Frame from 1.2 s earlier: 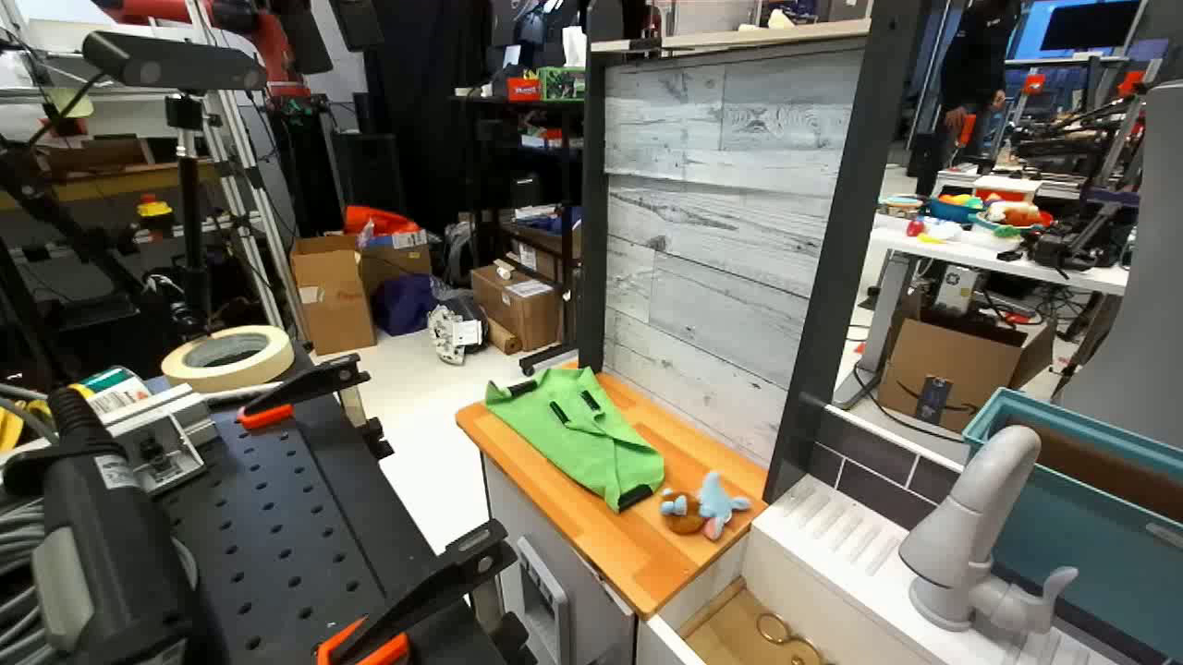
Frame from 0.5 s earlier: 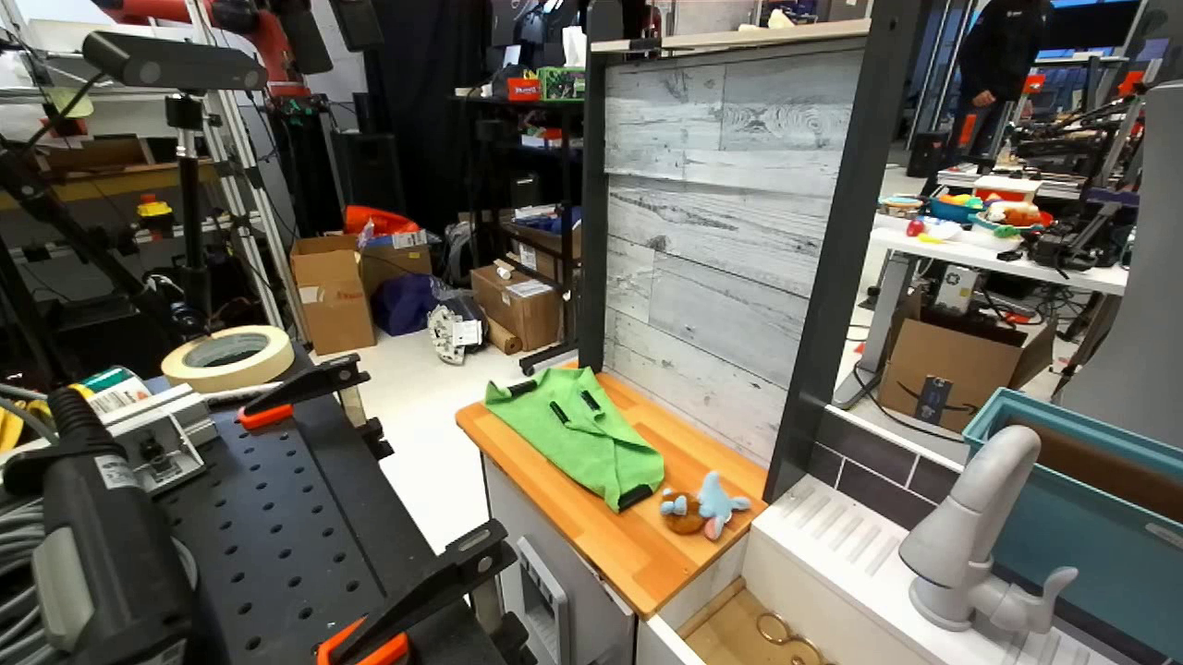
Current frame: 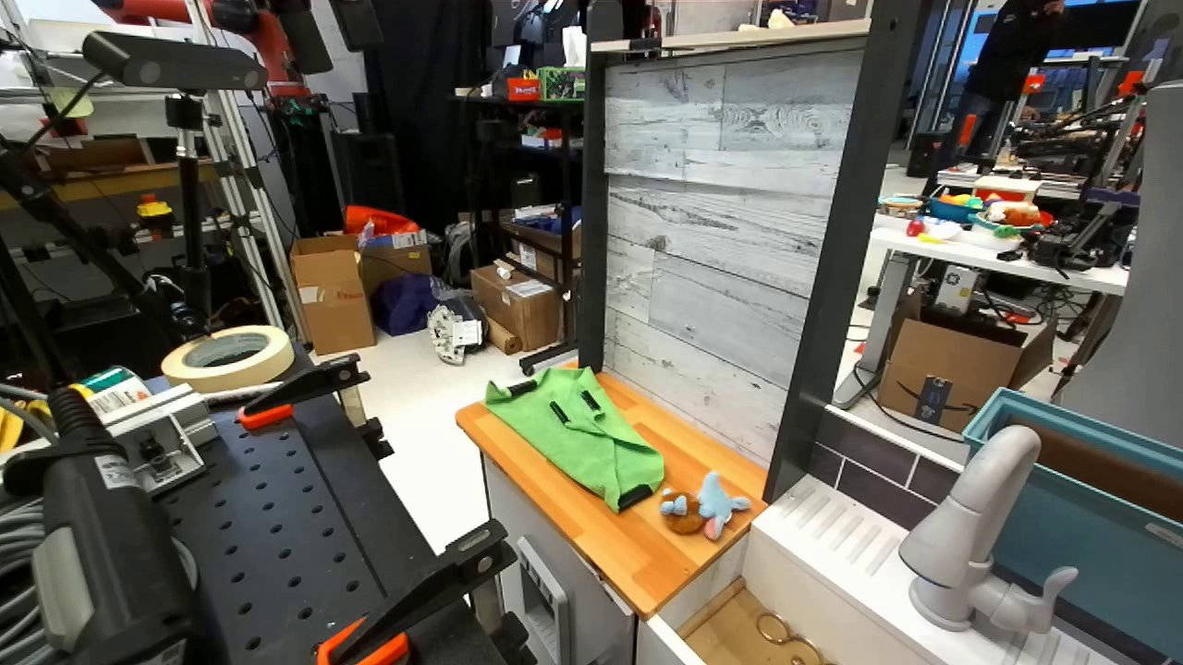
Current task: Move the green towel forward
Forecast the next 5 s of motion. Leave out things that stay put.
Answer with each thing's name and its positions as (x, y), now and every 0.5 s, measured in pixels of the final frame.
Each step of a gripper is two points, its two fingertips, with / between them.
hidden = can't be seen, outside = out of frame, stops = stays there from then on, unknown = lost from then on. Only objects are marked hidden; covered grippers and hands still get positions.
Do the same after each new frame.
gripper: (372, 46)/(327, 69) (379, 54)/(334, 76) (478, 165)/(425, 174) (534, 278)/(477, 273) (553, 334)/(500, 320) (551, 357)/(504, 342) (547, 378)/(502, 360) (552, 377)/(507, 361) (558, 383)/(513, 369) (568, 400)/(523, 386) (571, 414)/(526, 397)

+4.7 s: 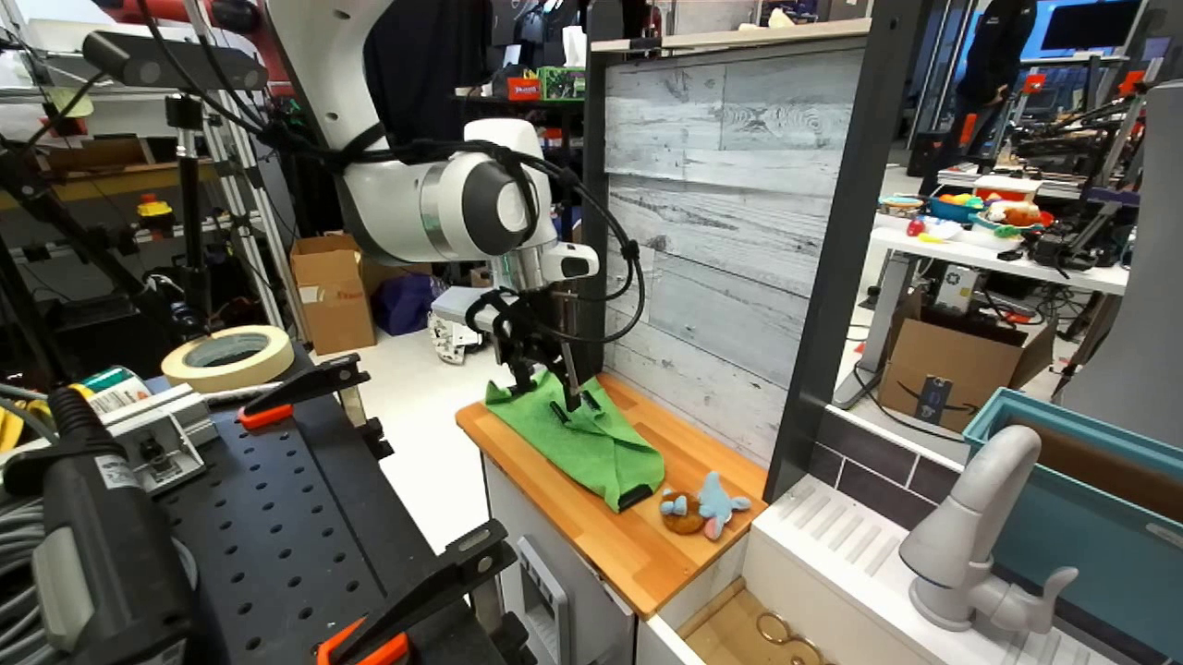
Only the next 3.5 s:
green towel: (579, 434) (579, 434) (589, 439) (610, 450) (633, 460) stops
blue and brown plush toy: (702, 508) (702, 508) (702, 508) (710, 514) (722, 521) stops
gripper: (573, 406)/(528, 391) (572, 422)/(527, 404) (583, 440)/(538, 418) (608, 454)/(563, 426) (628, 465)/(585, 433) (638, 457)/(595, 426) (633, 446)/(590, 417) (633, 446)/(591, 417)

